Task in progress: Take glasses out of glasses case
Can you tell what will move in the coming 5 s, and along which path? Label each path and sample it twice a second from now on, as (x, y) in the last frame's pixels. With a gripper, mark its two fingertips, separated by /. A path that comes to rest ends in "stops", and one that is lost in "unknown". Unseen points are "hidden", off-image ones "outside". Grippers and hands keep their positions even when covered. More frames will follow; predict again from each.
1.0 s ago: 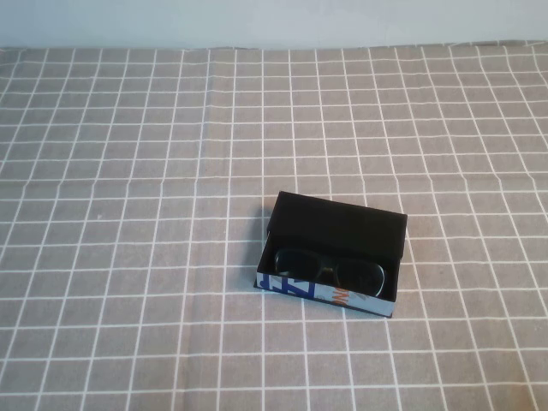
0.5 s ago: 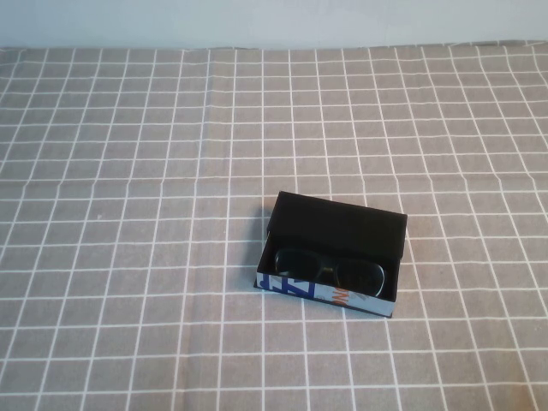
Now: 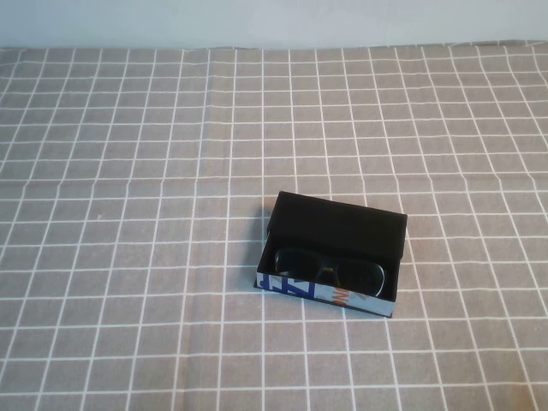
robot's right gripper: outside outside outside outside outside (497, 240)/(497, 240) (382, 235)/(394, 220) (336, 252)/(349, 233) (336, 262)/(347, 246) (336, 228)/(336, 228) (338, 249)/(349, 230)

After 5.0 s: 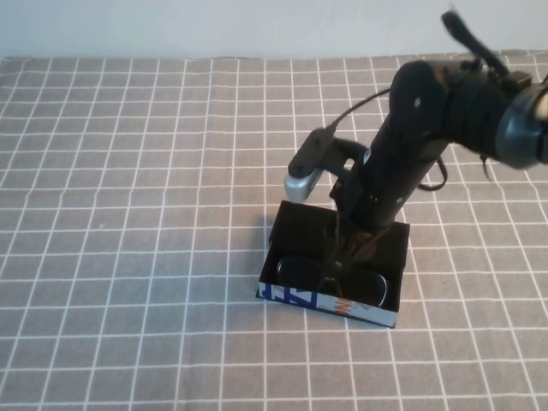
black-framed glasses: (332, 281) (335, 263) (337, 245) (432, 167) (492, 267) (485, 278) (478, 289) stops
open black glasses case: (334, 263) (336, 261) (338, 259) (337, 250) stops
robot's right gripper: (338, 249)/(349, 230) (338, 265)/(344, 254) (339, 228)/(340, 227) (450, 159)/(452, 159) (518, 255)/(520, 256) (512, 267)/(519, 269) (501, 204)/(504, 204) outside outside outside outside

